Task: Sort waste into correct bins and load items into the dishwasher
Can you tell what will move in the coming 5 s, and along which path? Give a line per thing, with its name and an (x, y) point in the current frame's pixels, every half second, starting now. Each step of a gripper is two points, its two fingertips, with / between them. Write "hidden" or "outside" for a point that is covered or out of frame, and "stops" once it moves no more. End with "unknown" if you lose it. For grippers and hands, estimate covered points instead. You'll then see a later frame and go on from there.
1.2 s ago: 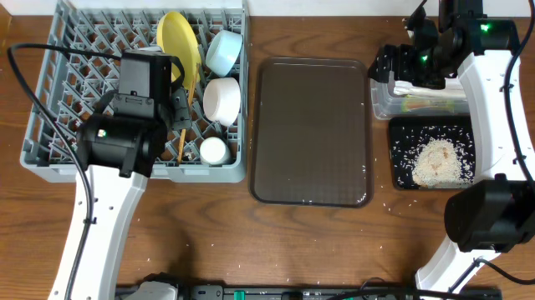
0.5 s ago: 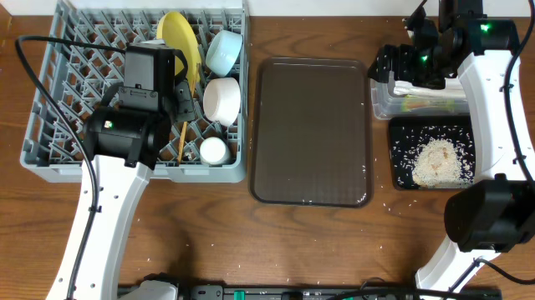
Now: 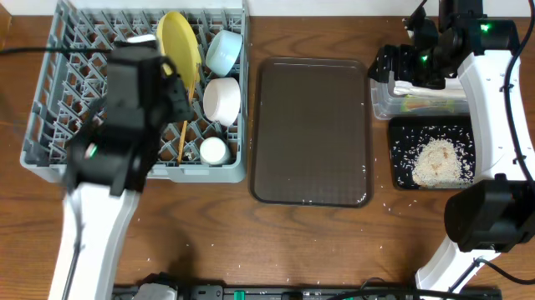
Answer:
robot's left gripper: (146, 86)/(172, 81) (115, 116)/(164, 104) (116, 136)/(166, 125) (95, 112)/(146, 103) (111, 152)/(158, 146) (124, 170)/(168, 164) (132, 175)/(173, 169) stops
robot's right gripper: (369, 73)/(408, 78) (369, 73)/(408, 78) (369, 73)/(408, 78) (369, 73)/(408, 78) (369, 73)/(408, 78) (369, 73)/(408, 78) (369, 73)/(408, 78) (369, 73)/(408, 78) (369, 73)/(408, 78) (371, 73)/(409, 78) (355, 54)/(395, 46)

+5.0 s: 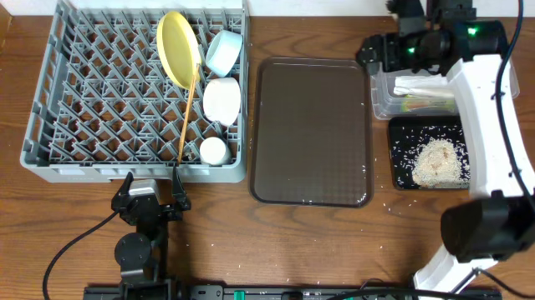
robot's right gripper: (355, 54)/(395, 46) (356, 44)/(404, 13) (361, 148)/(400, 113) (356, 190)/(393, 162) (354, 195)/(392, 167) (360, 187)/(401, 163) stops

